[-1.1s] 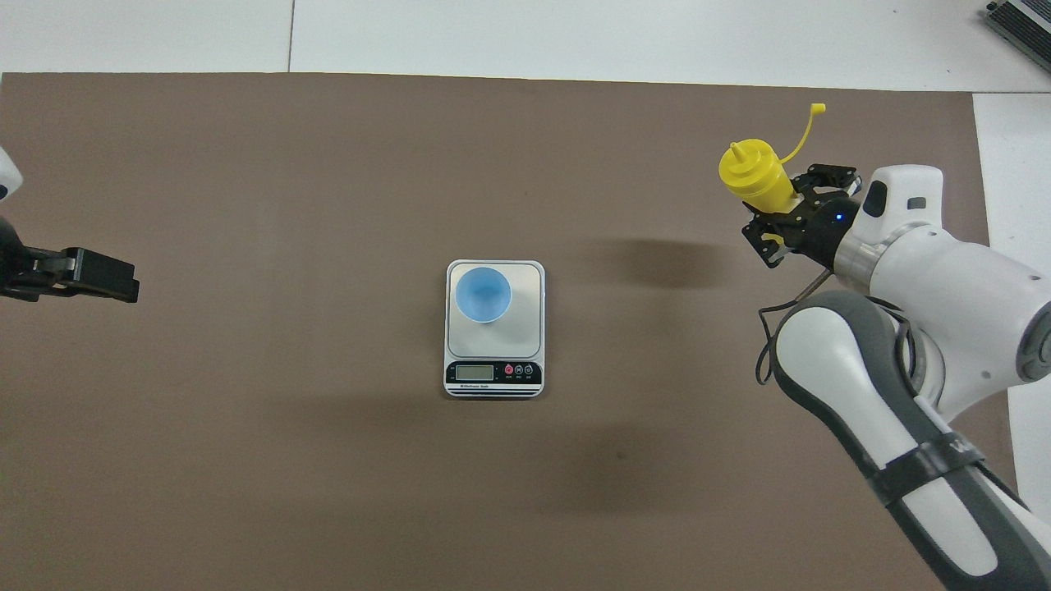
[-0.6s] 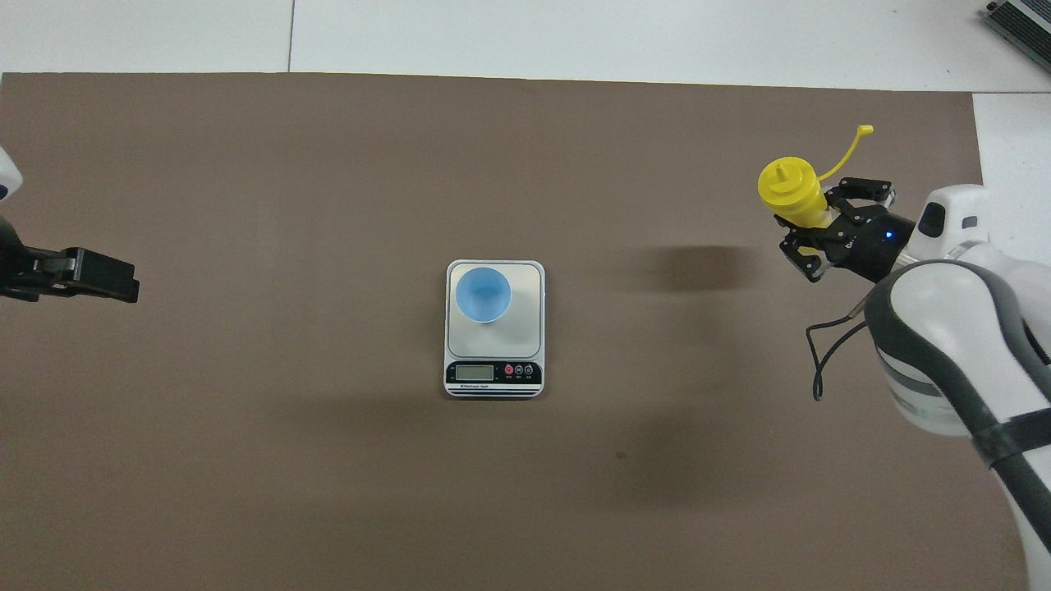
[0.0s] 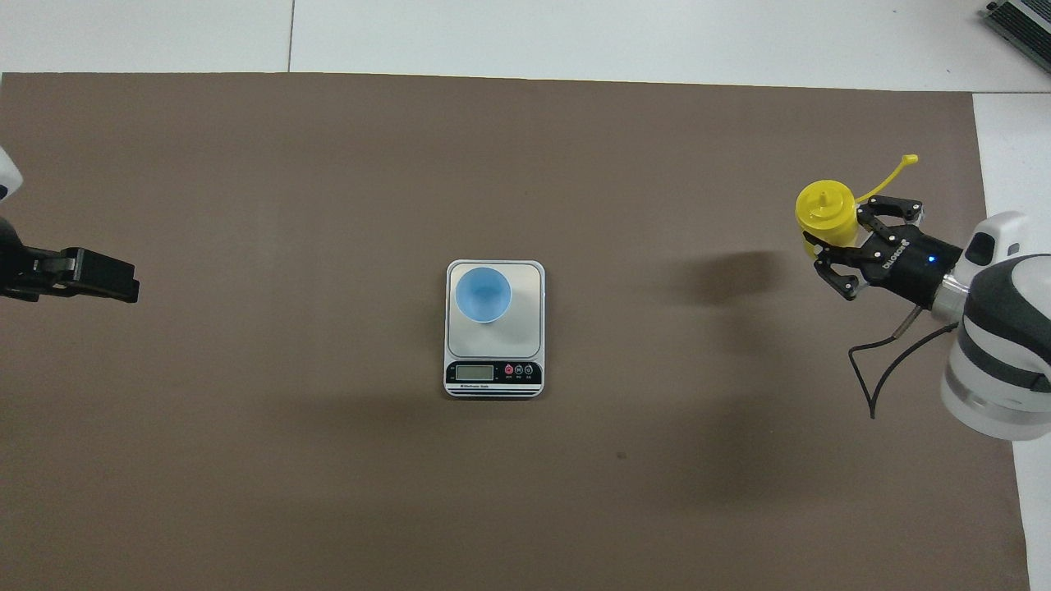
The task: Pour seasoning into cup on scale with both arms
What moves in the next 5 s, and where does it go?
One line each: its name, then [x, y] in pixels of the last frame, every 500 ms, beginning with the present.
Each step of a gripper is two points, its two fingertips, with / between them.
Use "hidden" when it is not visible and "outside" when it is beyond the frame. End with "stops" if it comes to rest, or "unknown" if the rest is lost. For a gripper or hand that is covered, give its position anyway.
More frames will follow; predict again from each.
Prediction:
yellow squeeze bottle: [826, 217] [834, 244] [829, 265] [838, 271] stops
robot's right gripper: [827, 215]/[808, 239] [830, 235]/[813, 258] [820, 250]/[805, 273] [843, 241]/[812, 288] [863, 245]/[831, 293] [886, 263]/[854, 311] [926, 272]/[895, 323] [975, 267]/[943, 323] [1003, 248]/[960, 300] [1012, 243]/[952, 279] [1003, 242]/[928, 258]

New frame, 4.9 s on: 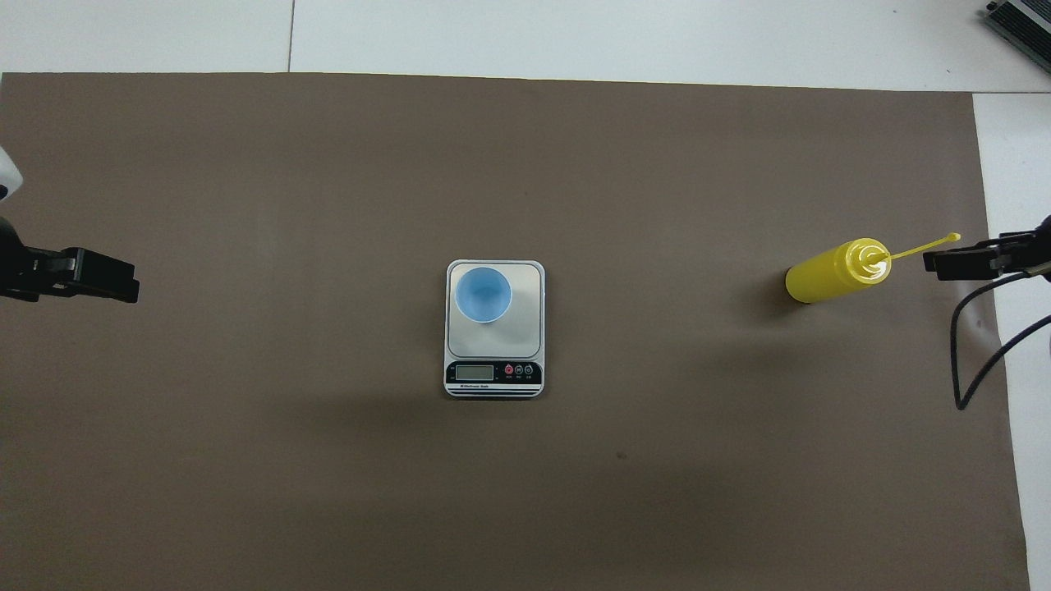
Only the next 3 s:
robot's right gripper: [1005, 241]/[931, 259] [983, 244]/[899, 251] [973, 249]/[885, 245] [997, 265]/[907, 256] [1003, 270]/[913, 261] stops

